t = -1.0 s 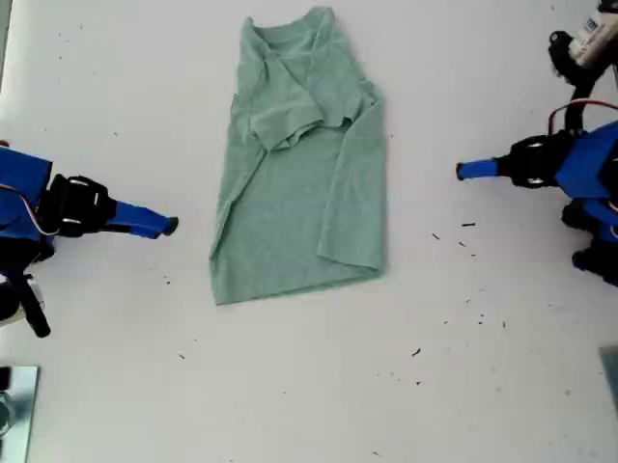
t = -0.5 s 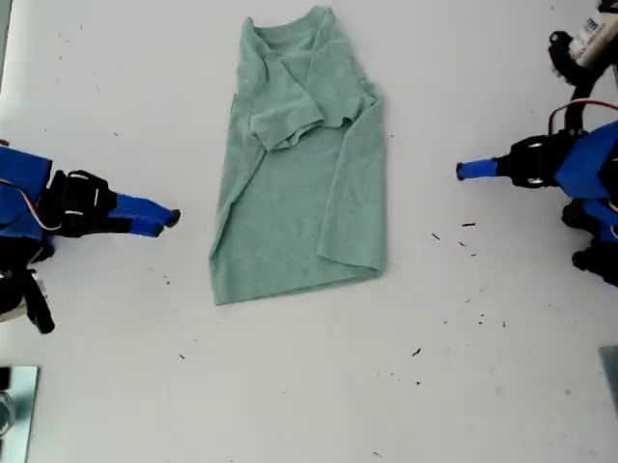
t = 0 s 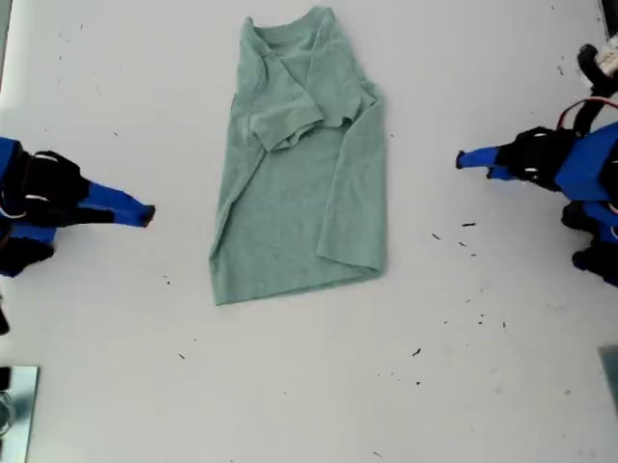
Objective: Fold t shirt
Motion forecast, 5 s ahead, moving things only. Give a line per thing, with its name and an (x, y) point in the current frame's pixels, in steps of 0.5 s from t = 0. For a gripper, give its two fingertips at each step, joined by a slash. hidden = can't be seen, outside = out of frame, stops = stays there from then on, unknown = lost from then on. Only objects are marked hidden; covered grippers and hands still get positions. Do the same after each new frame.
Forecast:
green t-shirt: (301, 169) (301, 169) (295, 169) (290, 169) (290, 169) (288, 169) (282, 172) (295, 157) (298, 153) stops
robot's left gripper: (154, 226)/(154, 226) (166, 247)/(198, 245) (195, 267)/(235, 269) (192, 252)/(192, 252) (190, 239)/(228, 235) (183, 252)/(209, 251) (191, 242)/(192, 242) (254, 224)/(254, 224) (313, 236)/(343, 239) (185, 190)/(201, 185) (154, 233)/(155, 233)
robot's right gripper: (486, 172)/(466, 163) (484, 176)/(475, 173) (483, 178)/(476, 175) (483, 178)/(478, 176) (483, 179)/(478, 177) (481, 182)/(476, 180) (481, 183)/(476, 182) (481, 183)/(476, 182) (480, 185)/(475, 184) (479, 185)/(470, 183) (477, 191)/(475, 191)

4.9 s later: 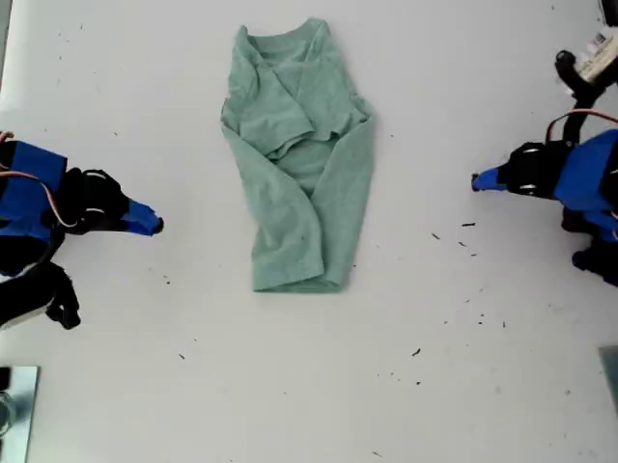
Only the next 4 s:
green t-shirt: (298, 152) (298, 152) (298, 152) (299, 155) (303, 191) (306, 193) (309, 170) (311, 157) (311, 157)
robot's left gripper: (157, 231)/(157, 231) (178, 234)/(209, 230) (251, 265)/(288, 271) (272, 279)/(274, 280) (288, 335)/(289, 335) (282, 259)/(283, 259) (254, 141)/(282, 135) (156, 146)/(163, 136) (166, 236)/(171, 238)
robot's right gripper: (480, 185)/(478, 184) (445, 198)/(418, 200) (366, 246)/(332, 258) (343, 260)/(335, 263) (362, 302)/(360, 304) (339, 216)/(337, 217) (357, 104)/(321, 109) (490, 77)/(462, 69) (497, 152)/(478, 148)

